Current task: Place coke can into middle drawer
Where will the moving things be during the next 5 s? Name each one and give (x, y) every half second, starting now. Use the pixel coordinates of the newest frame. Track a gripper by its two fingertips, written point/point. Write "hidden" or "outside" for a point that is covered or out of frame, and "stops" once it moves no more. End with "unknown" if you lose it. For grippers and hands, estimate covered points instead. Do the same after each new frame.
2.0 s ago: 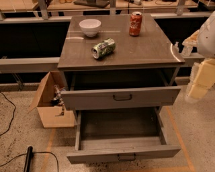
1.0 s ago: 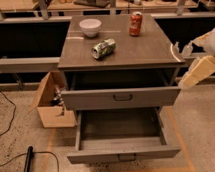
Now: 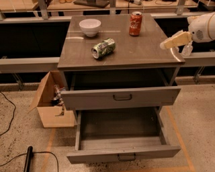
robot gripper: (162, 46)/(163, 44) (158, 48)/(160, 45) (146, 50)/(149, 48) (141, 38)/(144, 36) (139, 27)/(143, 25) (134, 25)/(138, 22) (128, 24)/(133, 21) (126, 23)/(132, 20) (125, 21)/(132, 18) (128, 19)/(135, 16) (129, 18)/(136, 15)

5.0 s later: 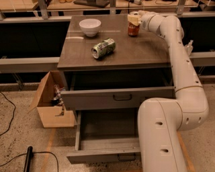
red coke can: (134, 24) (141, 22) (147, 24) (146, 32) (143, 35) (142, 36) (142, 36) (139, 36) (136, 42) (137, 51) (135, 55)
robot gripper: (129, 18)/(136, 15) (136, 16)/(143, 12) (143, 17)/(148, 13) (142, 26)/(148, 21) (139, 30)/(146, 24) (137, 30)/(144, 24) (137, 30)/(144, 24) (136, 30)/(143, 23) (133, 36)/(141, 29) (133, 46)/(141, 37) (130, 49)/(139, 41)

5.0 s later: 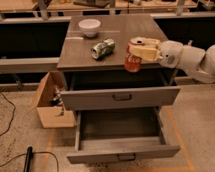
red coke can: (135, 55) (131, 70) (123, 90) (119, 106) (118, 114) (120, 117) (123, 119) (121, 118) (116, 121) (113, 123) (111, 125)
robot gripper: (130, 49)/(139, 41) (126, 64)/(135, 55) (119, 86)/(127, 75) (113, 104)/(121, 92) (112, 113)/(119, 100) (113, 117)/(121, 103) (116, 119)/(123, 106) (115, 120)/(120, 107) (111, 124)/(114, 110) (109, 126)/(111, 113) (107, 128)/(110, 115)

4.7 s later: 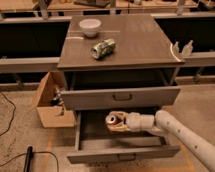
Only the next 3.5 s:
red coke can: (112, 124) (110, 125) (109, 126) (108, 127) (107, 128) (107, 129) (109, 128) (109, 128)
robot gripper: (108, 127)/(111, 114) (106, 128)/(109, 116) (105, 129)/(108, 117) (104, 130)/(107, 118) (103, 131)/(106, 119) (104, 134)/(106, 118) (106, 136)/(109, 115) (110, 134)/(114, 114)

